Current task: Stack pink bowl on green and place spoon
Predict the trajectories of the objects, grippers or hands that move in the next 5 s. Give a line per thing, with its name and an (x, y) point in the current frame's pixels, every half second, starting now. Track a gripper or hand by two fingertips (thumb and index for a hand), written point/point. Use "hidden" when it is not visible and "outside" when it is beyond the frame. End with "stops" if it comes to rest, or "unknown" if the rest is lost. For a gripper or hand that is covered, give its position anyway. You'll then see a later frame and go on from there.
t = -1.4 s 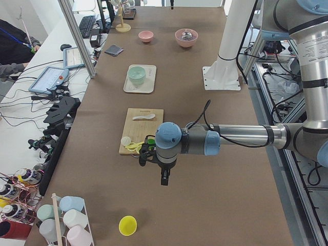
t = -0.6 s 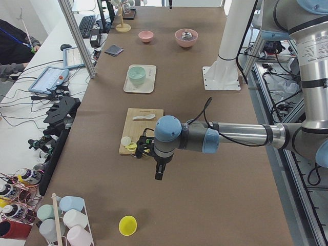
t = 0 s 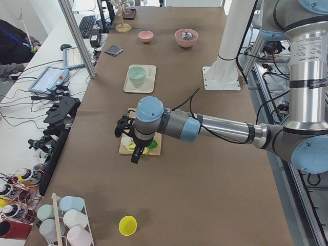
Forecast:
small pink bowl: (146, 36) (146, 36) (146, 36) (146, 36) (147, 36) (147, 36) (143, 37) (139, 38) (136, 50) (134, 60) (134, 64)
robot's left gripper: (137, 160)/(144, 143) (125, 156)/(134, 140) (124, 157)/(134, 141) (125, 158)/(135, 142) (126, 159)/(135, 142) (126, 159)/(135, 142) (126, 159)/(136, 142) (126, 158)/(136, 142) (129, 157)/(138, 141) (131, 159)/(140, 143) (134, 161)/(143, 145)
robot's right gripper: (162, 9)/(161, 5) (156, 11)/(154, 7) (150, 25)/(148, 21) (147, 34)/(147, 30) (148, 35)/(148, 33) (148, 34)/(148, 33) (147, 33)/(147, 33) (139, 35)/(139, 35) (136, 44)/(136, 44) (137, 57)/(137, 56) (140, 64)/(140, 64)

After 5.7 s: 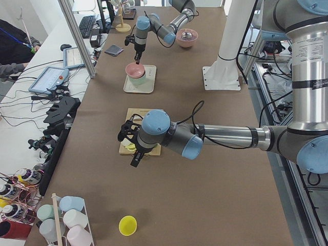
person's hand: (34, 49)/(36, 52) (35, 49)/(37, 51) (35, 48)/(37, 51) (34, 47)/(36, 49) (30, 42)/(32, 41) (26, 37)/(27, 34) (22, 31)/(22, 26) (20, 23)/(17, 19) (18, 18)/(13, 13) (15, 14)/(11, 10) (14, 12)/(10, 8)
robot's left gripper: (135, 162)/(144, 145) (135, 162)/(143, 145) (135, 162)/(143, 145) (132, 159)/(141, 142) (125, 141)/(135, 127) (128, 130)/(134, 116) (132, 122)/(135, 110) (136, 120)/(137, 109) (139, 121)/(140, 112) (140, 120)/(140, 116) (140, 120)/(141, 117)
robot's right gripper: (138, 65)/(138, 65) (138, 66)/(138, 66) (139, 67)/(139, 67) (139, 68)/(140, 65) (137, 54)/(138, 47) (139, 26)/(138, 20) (153, 9)/(151, 4) (164, 3)/outside (168, 3)/outside stops

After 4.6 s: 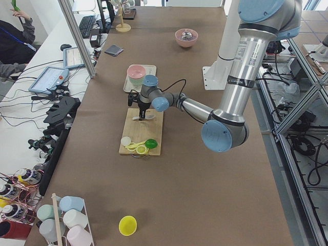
white spoon: (145, 117) (145, 117) (144, 113) (141, 99) (138, 85) (136, 77) stops
robot's left gripper: (140, 120)/(141, 117) (141, 120)/(141, 117) (141, 119)/(141, 117) (139, 106)/(139, 104) (137, 84)/(136, 83) (134, 76)/(133, 74) (136, 77)/(133, 72) (147, 80)/(143, 70) (146, 92)/(149, 83) (127, 129)/(138, 119) (117, 169)/(130, 154)

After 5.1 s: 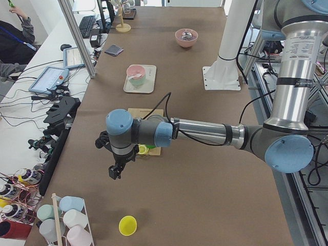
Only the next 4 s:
robot's left gripper: (120, 177)/(133, 161) (134, 192)/(144, 174) (141, 194)/(144, 174) (152, 188)/(155, 168) (157, 187)/(159, 167) stops

